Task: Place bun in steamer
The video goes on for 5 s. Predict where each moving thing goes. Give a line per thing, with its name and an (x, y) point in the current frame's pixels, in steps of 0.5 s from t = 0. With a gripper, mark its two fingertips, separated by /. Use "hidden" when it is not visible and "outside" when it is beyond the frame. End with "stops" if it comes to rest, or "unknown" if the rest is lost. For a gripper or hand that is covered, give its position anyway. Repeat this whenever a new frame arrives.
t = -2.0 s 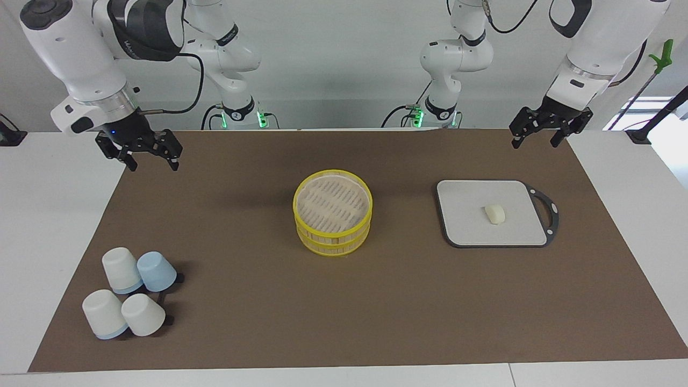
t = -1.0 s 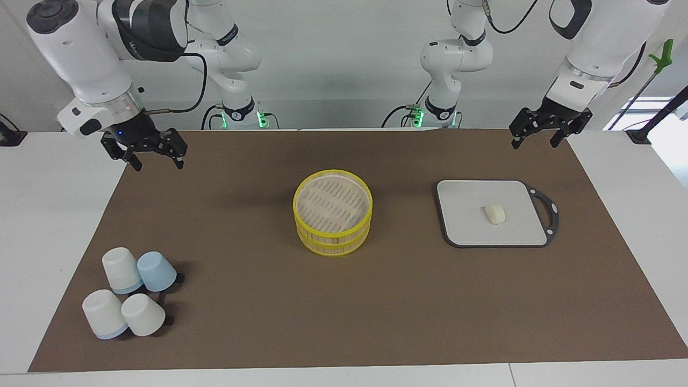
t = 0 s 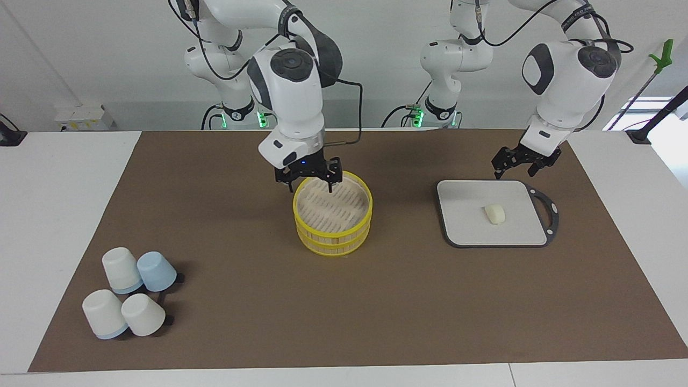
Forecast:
yellow-rimmed bamboo steamer lid: (333, 206) (333, 206) (333, 206) (333, 206) (332, 205) (327, 201) (284, 201) (259, 204) (255, 204) stops
small white bun: (495, 214) (495, 214) (495, 214) (495, 214) (495, 214) (495, 214) (495, 214) (495, 214) (496, 215) (486, 208) (397, 199)
robot's left gripper: (499, 176)/(530, 174) (491, 192)/(518, 189) (490, 206)/(517, 203) (486, 212)/(511, 207) (480, 216)/(505, 210) (482, 215)/(505, 210) (483, 216)/(506, 210) (486, 217)/(506, 212) (490, 216)/(500, 214) (488, 210)/(496, 208) (391, 198)/(400, 195)
robot's right gripper: (292, 190)/(327, 191) (337, 199)/(370, 202) (351, 202)/(384, 204) (354, 206)/(386, 208) (365, 208)/(375, 208) (366, 204)/(369, 204) (333, 197)/(337, 197) (305, 200)/(309, 200) (300, 200)/(304, 200) stops

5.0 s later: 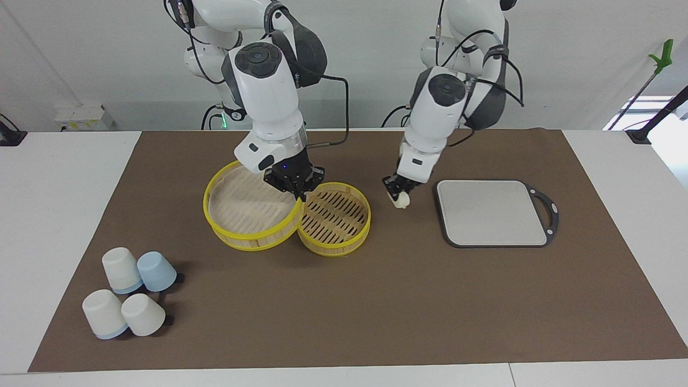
yellow-rimmed bamboo steamer lid: (253, 204) (253, 204) (252, 203) (248, 203) (245, 204) (246, 205) (279, 200) (311, 200) (328, 203) stops
small white bun: (401, 199) (345, 194) (337, 203) (338, 208) (337, 209) (337, 209) (337, 209) hidden hidden hidden hidden
robot's left gripper: (398, 200)/(407, 197) (333, 190)/(342, 187) (329, 205)/(338, 202) (333, 211)/(341, 207) (323, 213)/(349, 205) (350, 209)/(377, 198) (406, 197)/(434, 188) (460, 171)/(490, 166) (491, 148)/(522, 144) (505, 147)/(536, 145) (505, 152)/(537, 149)
robot's right gripper: (299, 200)/(302, 200) (298, 200)/(302, 200) (297, 199)/(300, 199) (291, 201)/(294, 201) (289, 199)/(292, 199) (291, 200)/(295, 200) (317, 195)/(320, 195) (357, 200)/(360, 200) (369, 205)/(372, 205) stops

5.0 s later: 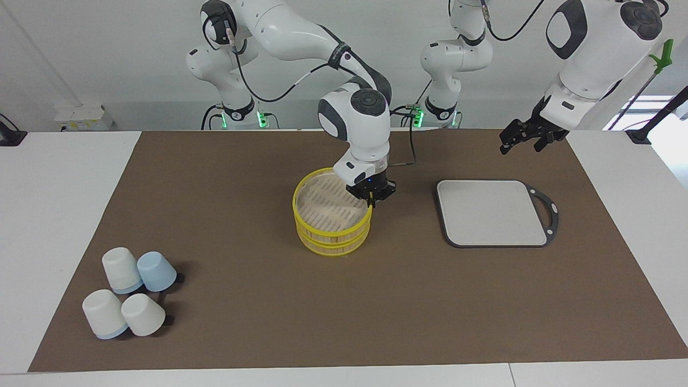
robot's right gripper: (369, 207)/(372, 207) (370, 205)/(373, 205) (353, 207)/(378, 208) (333, 211)/(365, 213) (298, 213)/(332, 214) (239, 212)/(277, 209) (179, 187)/(217, 184) (153, 178)/(191, 176) (133, 175)/(171, 175) (118, 164)/(155, 165) (120, 162)/(157, 163)

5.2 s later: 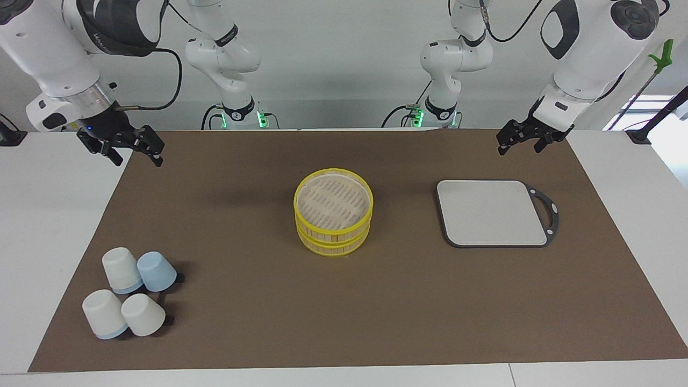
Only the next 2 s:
robot's right gripper: (122, 164)/(159, 164) (142, 165)/(180, 164) stops

